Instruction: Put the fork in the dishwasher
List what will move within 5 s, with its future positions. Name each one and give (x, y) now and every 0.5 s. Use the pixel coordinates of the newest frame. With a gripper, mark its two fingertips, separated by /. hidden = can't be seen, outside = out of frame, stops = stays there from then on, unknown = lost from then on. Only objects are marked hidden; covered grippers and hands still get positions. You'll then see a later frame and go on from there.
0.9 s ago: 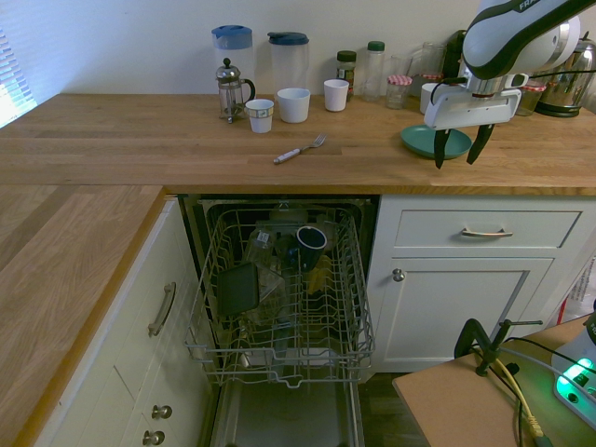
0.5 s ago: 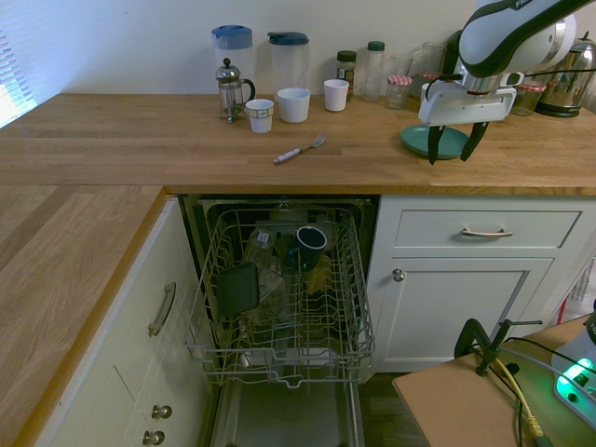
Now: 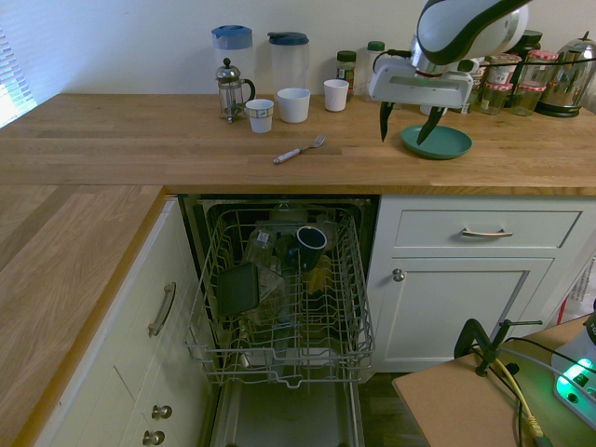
robot gripper: (383, 142)/(418, 144) (353, 129)/(388, 135) (303, 129)/(333, 142) (296, 133)/(322, 146) (292, 136)/(315, 150) (289, 142)/(310, 155) (287, 143)/(308, 156) (290, 146)/(305, 155) (293, 148)/(302, 154) (295, 150)/(299, 153) (298, 158)/(303, 161)

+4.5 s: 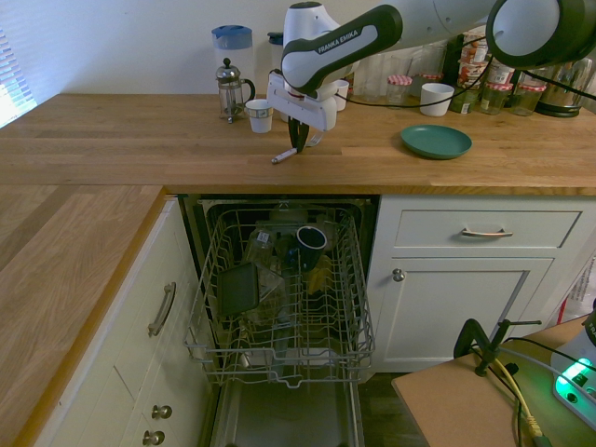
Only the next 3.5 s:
white-handled fork: (298, 149) (301, 156) (304, 162) (314, 186) (325, 229) (328, 264) (326, 280) (325, 296)
robot gripper: (295, 150)/(299, 153) (298, 157)/(302, 160) (301, 165)/(306, 167) (311, 188)/(316, 190) (321, 230)/(327, 231) (324, 263)/(331, 263) (323, 279)/(329, 279) (321, 295)/(327, 295)

